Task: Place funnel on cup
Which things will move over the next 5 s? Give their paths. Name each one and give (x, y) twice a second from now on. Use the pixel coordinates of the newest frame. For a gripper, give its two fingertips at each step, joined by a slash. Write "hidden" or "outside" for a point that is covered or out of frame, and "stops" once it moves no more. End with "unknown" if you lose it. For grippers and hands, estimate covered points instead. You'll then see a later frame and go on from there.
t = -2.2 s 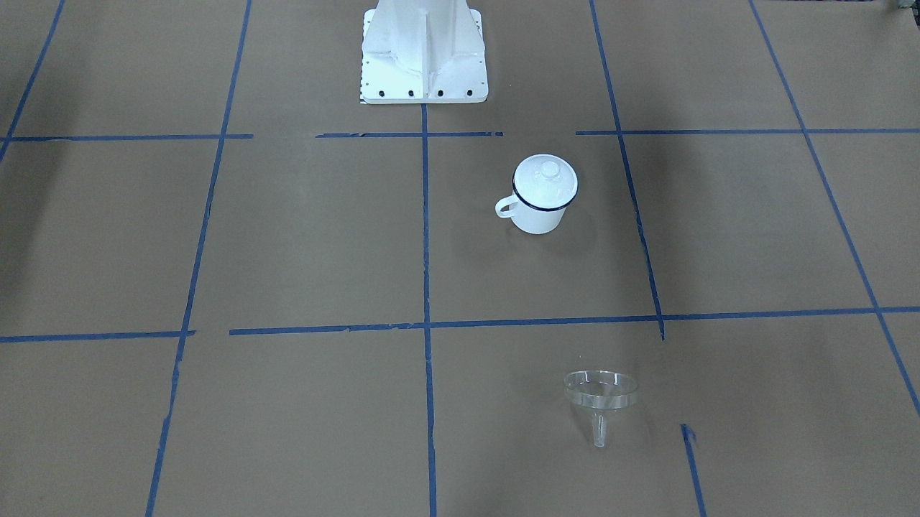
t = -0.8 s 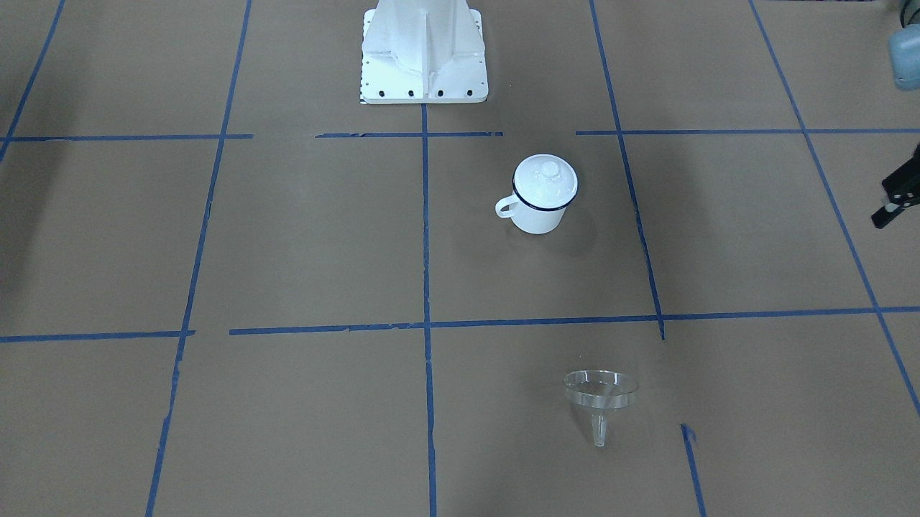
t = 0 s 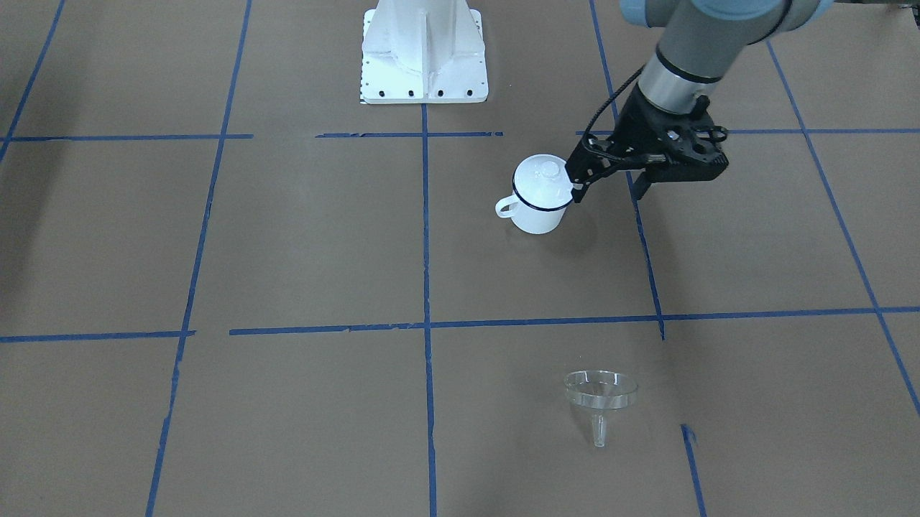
white round lid: (545, 180) (545, 180) (545, 180) (542, 181) (540, 182) (546, 178) (574, 172) (608, 167) (619, 167) (607, 172) (601, 174)
robot's left gripper: (635, 199)/(581, 201) (575, 177)/(524, 184) (570, 171)/(522, 180) (565, 171)/(522, 178) (557, 173)/(529, 178) (560, 172)/(542, 175) (593, 144)/(573, 145) (643, 142)/(624, 143) (628, 166)/(612, 167) (616, 166)/(599, 167) (624, 163)/(585, 165)

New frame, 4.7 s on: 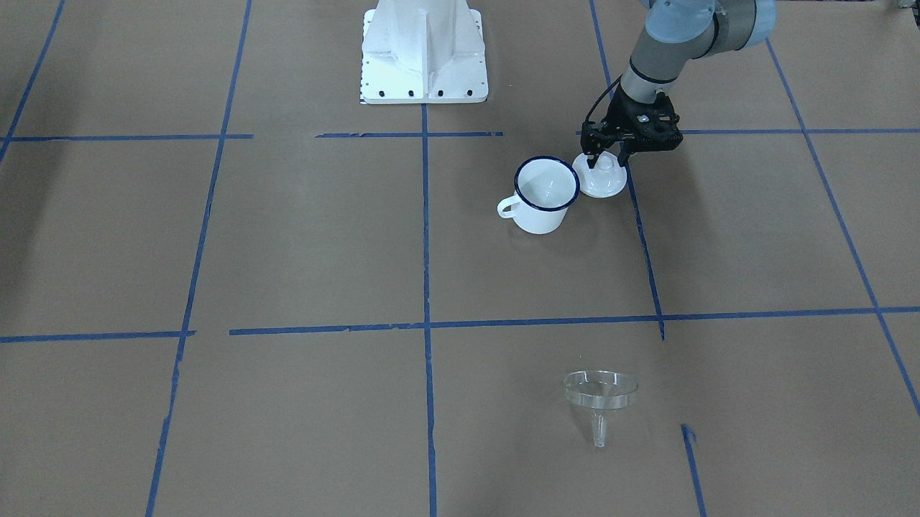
clear funnel: (599, 398) (599, 398) (599, 398) (599, 398) (599, 398) (599, 398) (600, 397) (601, 391) (576, 328) (571, 246) (567, 161)
robot's left gripper: (614, 166)/(594, 167) (634, 163)/(590, 165) (621, 210)/(587, 222) (586, 304)/(577, 331) (597, 358)/(596, 390) (607, 383)/(609, 415) (604, 398)/(604, 413) (602, 406)/(602, 408) (574, 342)/(574, 343) (558, 200)/(557, 201) (535, 134)/(533, 135)

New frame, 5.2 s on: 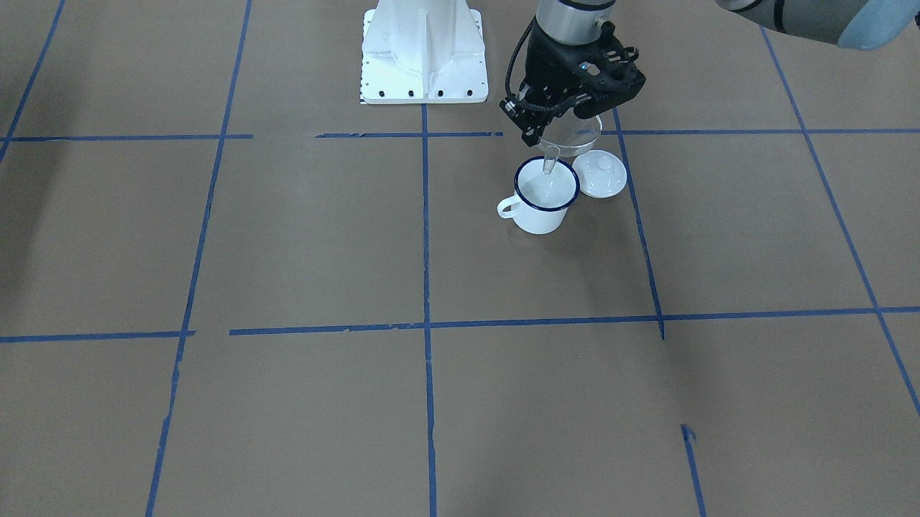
clear funnel: (566, 135) (559, 151) (553, 167) (549, 175) stops
robot's left gripper: (532, 144)/(530, 145) (529, 172)/(527, 173) (525, 184)/(523, 184) (520, 182)/(518, 183) (525, 181)/(515, 185) (549, 167)/(501, 180) (675, 179)/(617, 178) (898, 184)/(832, 173) outside outside outside

